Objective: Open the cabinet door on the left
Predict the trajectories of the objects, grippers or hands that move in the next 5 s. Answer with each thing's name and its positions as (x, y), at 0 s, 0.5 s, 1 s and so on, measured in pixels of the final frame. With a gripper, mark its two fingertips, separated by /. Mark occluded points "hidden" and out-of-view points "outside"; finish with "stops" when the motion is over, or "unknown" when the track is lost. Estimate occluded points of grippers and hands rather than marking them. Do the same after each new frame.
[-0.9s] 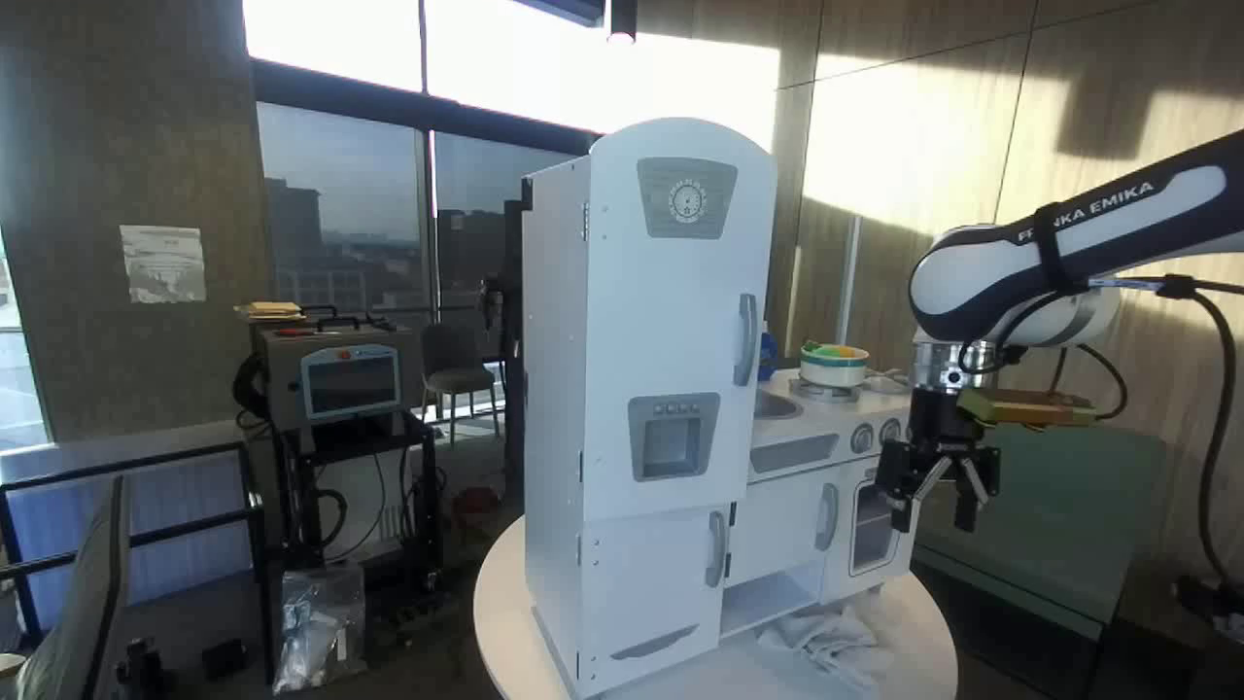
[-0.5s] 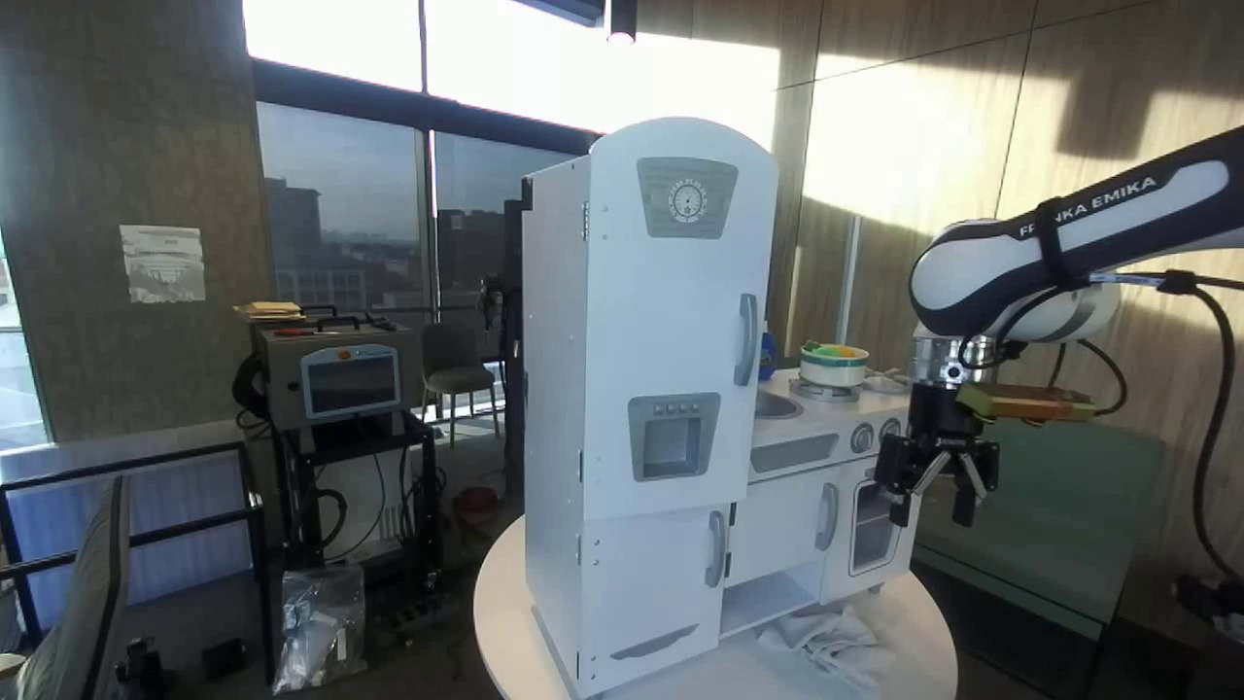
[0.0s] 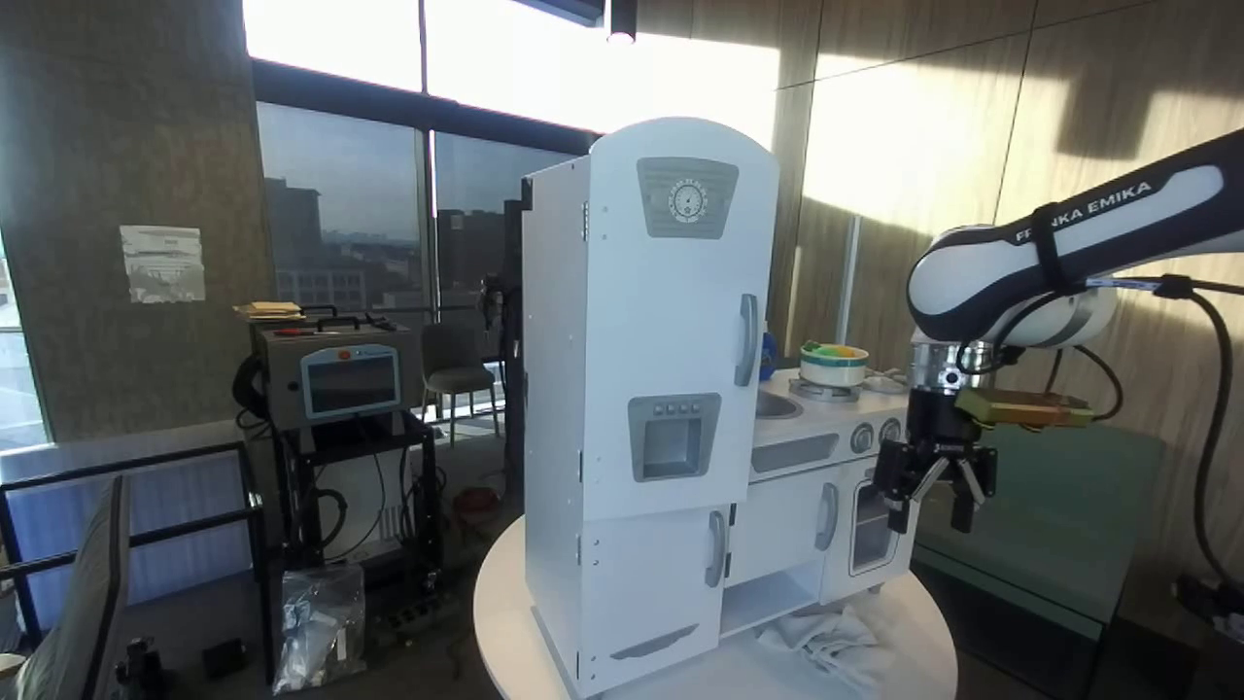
gripper: (961, 529)/(903, 531) (894, 487)/(844, 491) (865, 401)/(815, 402) (812, 331)/(762, 326) (791, 332)/(742, 327) (788, 331)/(739, 327) (788, 332)/(739, 329) (788, 341)/(739, 340) (784, 356)/(735, 356) (779, 328)/(733, 330) (773, 332)/(746, 333)

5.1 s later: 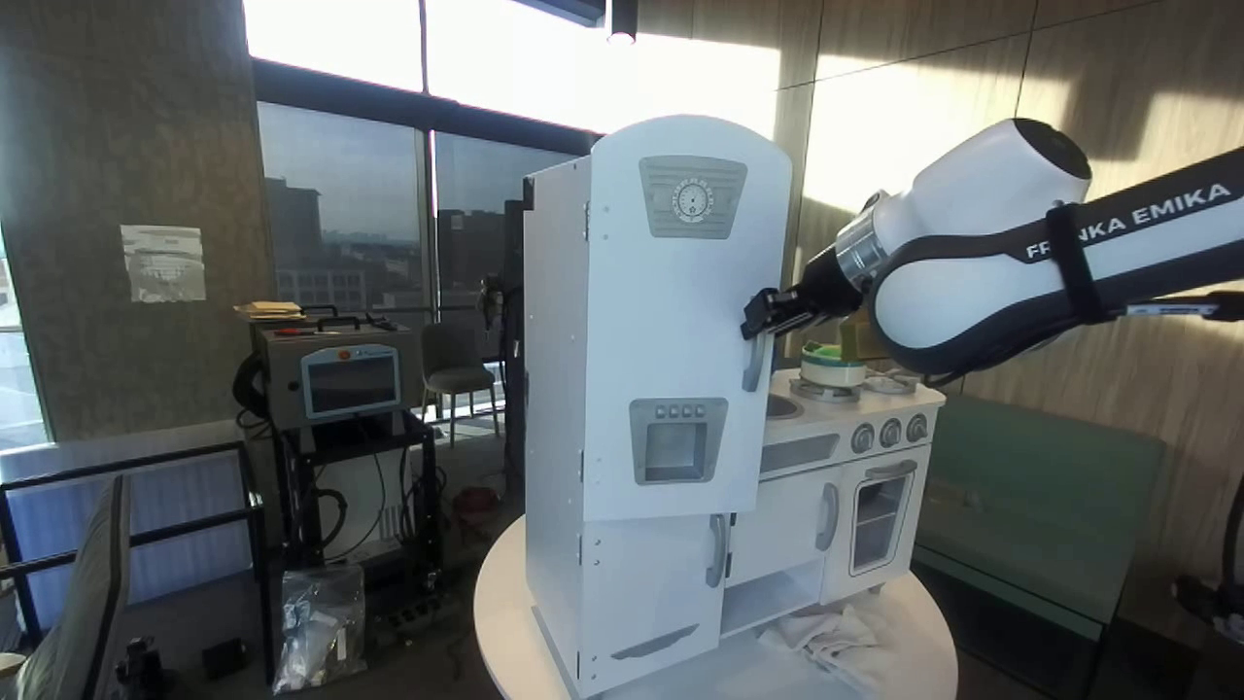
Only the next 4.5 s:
white arched toy fridge door: (682, 325) (685, 325) (686, 325) (687, 327) (688, 328) (684, 332) (665, 339) (625, 346) (555, 349) (505, 344)
gripper: (773, 332)/(745, 334) (779, 334)/(751, 336) (834, 331)/(786, 336) (850, 332)/(802, 338) (829, 337)/(780, 342) (806, 350)/(759, 350) (778, 367)/(734, 371) (736, 370)/(690, 376) (725, 370)/(678, 377) (783, 415)/(739, 426)

